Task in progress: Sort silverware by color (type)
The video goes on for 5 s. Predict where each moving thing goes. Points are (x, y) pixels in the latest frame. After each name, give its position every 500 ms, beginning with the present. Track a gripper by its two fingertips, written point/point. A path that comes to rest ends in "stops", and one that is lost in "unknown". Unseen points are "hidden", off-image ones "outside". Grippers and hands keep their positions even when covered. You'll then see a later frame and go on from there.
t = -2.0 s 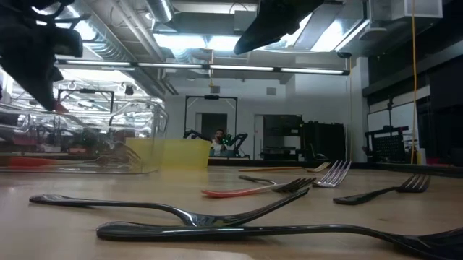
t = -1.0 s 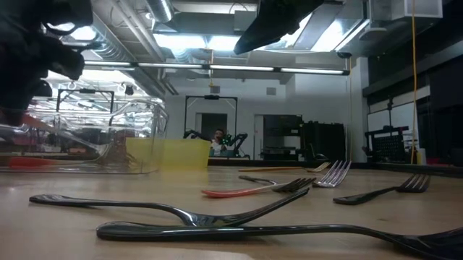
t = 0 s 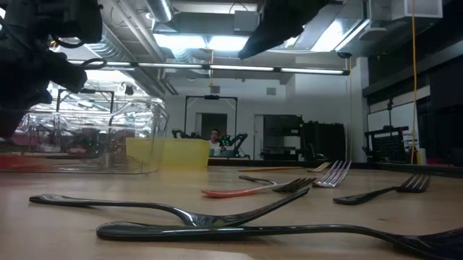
dark metal fork: (383, 190) (383, 190) (383, 190) (383, 190) (383, 190) (383, 190) (375, 180) (360, 162) (346, 145) (297, 94) (247, 44)
red-handled fork: (278, 184) (278, 184) (278, 184) (278, 184) (278, 184) (278, 184) (273, 183) (265, 182) (256, 181) (253, 180) (251, 180)
dark metal fork: (279, 183) (279, 183) (279, 183) (279, 183) (279, 183) (279, 183) (273, 183) (264, 182) (255, 181) (252, 181) (250, 181)
robot's left gripper: (4, 136)/(1, 135) (4, 136)/(1, 135) (5, 136)/(2, 135) (5, 136)/(2, 135) (5, 136)/(2, 135) (6, 136)/(2, 135) (6, 136)/(2, 135) (9, 131)/(6, 130) (57, 76)/(55, 71) (129, 29)/(129, 21) (170, 19)/(170, 10)
robot's right gripper: (240, 56)/(239, 57) (258, 68)/(256, 71) (303, 92)/(294, 94) (369, 146)/(354, 145) (401, 185)/(380, 184) (408, 200)/(386, 196) (394, 199)/(390, 198) (390, 196)/(390, 196) (356, 154)/(356, 154) (292, 89)/(292, 89) (239, 40)/(239, 40)

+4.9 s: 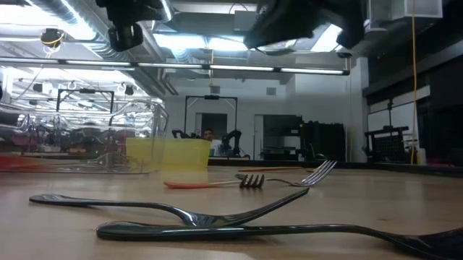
dark metal fork: (251, 45) (232, 40) (230, 36) (229, 32) (229, 31) (228, 31) (228, 31) (208, 33) (159, 40) (111, 46) hidden
robot's left gripper: (162, 19)/(162, 10) (192, 21)/(193, 11) (193, 23)/(193, 14) (191, 21)/(191, 11) (186, 18)/(187, 8) (185, 18)/(185, 17) (184, 23)/(184, 23) (184, 45)/(184, 45) (136, 40)/(136, 40) outside outside
robot's right gripper: (244, 45)/(244, 45) (232, 41)/(232, 41) (227, 33)/(227, 33) (228, 34)/(228, 34) (228, 34)/(228, 34) (228, 33)/(228, 33) (228, 34)/(227, 32) (230, 32)/(228, 26) (248, 25)/(245, 19) (256, 38)/(252, 31) (257, 37)/(251, 30)

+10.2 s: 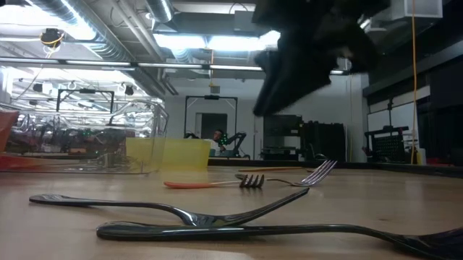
red-handled fork: (251, 180) (251, 180) (248, 179) (246, 178) (247, 179) (223, 138) (199, 97) (182, 72) (169, 58) (156, 44) (150, 39)
robot's left gripper: outside outside outside outside outside outside (82, 13)/outside (119, 36)/(124, 25) (129, 35)/(134, 25) (122, 43)/(128, 33) (124, 40)/(125, 37)
robot's right gripper: (264, 115)/(257, 114) (275, 175)/(266, 171) (271, 178)/(264, 174) (274, 188)/(266, 184) (271, 191)/(271, 191) (266, 171)/(266, 171) (214, 107)/(214, 107) (183, 67)/(183, 66) (176, 55)/(176, 55) stops

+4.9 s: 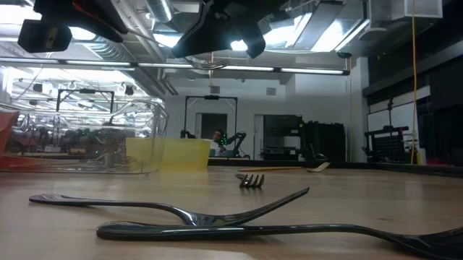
red-handled fork: (150, 39) (150, 40) (146, 47) (140, 50) (114, 73) (88, 97) (66, 119) (63, 135) (56, 151) (52, 159) (51, 160)
robot's left gripper: (123, 41)/(126, 36) (123, 38)/(123, 37) (122, 40)/(122, 40) (120, 44)/(120, 44) (86, 65)/(86, 65) (73, 83)/(73, 83) (62, 112)/(62, 112) (42, 129)/(42, 129) (24, 143)/(24, 144) stops
robot's right gripper: (174, 52)/(174, 52) (173, 52)/(173, 52) (173, 52)/(173, 49) (184, 41)/(183, 37) (195, 41)/(194, 38) stops

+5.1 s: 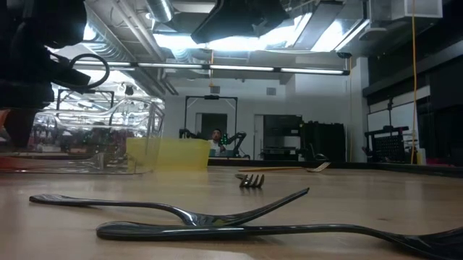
dark metal fork: (250, 181) (250, 181) (250, 181) (251, 181) (254, 181) (258, 180) (261, 177) (259, 171) (250, 159) (212, 128) (174, 96)
robot's left gripper: (21, 144)/(21, 146) (22, 144)/(22, 146) (22, 144)/(22, 146) (23, 144)/(23, 146) (23, 144)/(24, 146) (23, 144)/(24, 146) (21, 143)/(21, 145) (30, 120)/(31, 121) (60, 84)/(60, 82) (82, 60)/(83, 56) (94, 48)/(95, 41)
robot's right gripper: (194, 41)/(193, 39) (203, 53)/(203, 52) (225, 78)/(231, 82) (232, 133)/(240, 135) (240, 183)/(250, 183) (241, 187)/(251, 187) (246, 188)/(247, 188) (246, 184)/(246, 184) (242, 164)/(242, 164) (217, 145)/(217, 145) (172, 97)/(172, 97)

